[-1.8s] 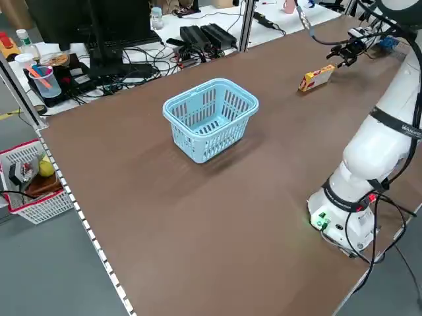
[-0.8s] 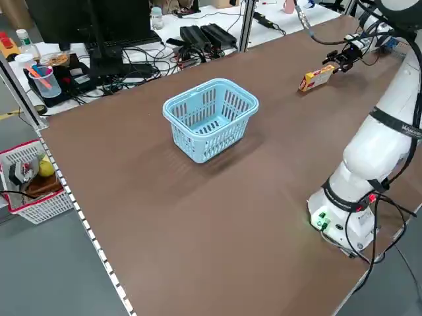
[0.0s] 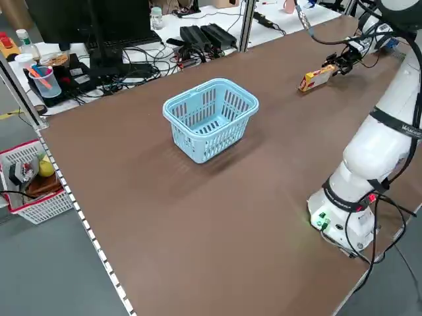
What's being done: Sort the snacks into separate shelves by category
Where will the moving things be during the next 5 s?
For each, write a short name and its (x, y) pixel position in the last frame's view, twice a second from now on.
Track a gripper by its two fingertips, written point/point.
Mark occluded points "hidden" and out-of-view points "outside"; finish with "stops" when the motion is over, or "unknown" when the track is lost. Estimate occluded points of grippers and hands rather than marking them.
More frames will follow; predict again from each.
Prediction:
yellow snack box: (316, 78) (317, 67) (318, 56) (319, 45) (323, 37) (327, 29) (332, 20) (336, 21) (340, 22) (352, 20) (364, 18)
robot gripper: (322, 66)/(332, 75) (326, 55)/(334, 63) (329, 44)/(336, 51) (332, 33)/(338, 39) (336, 25)/(341, 31) (340, 17)/(345, 23) (344, 9)/(349, 14) (348, 8)/(353, 13) (351, 8)/(356, 12) (361, 7)/(366, 11) (372, 6)/(377, 10)

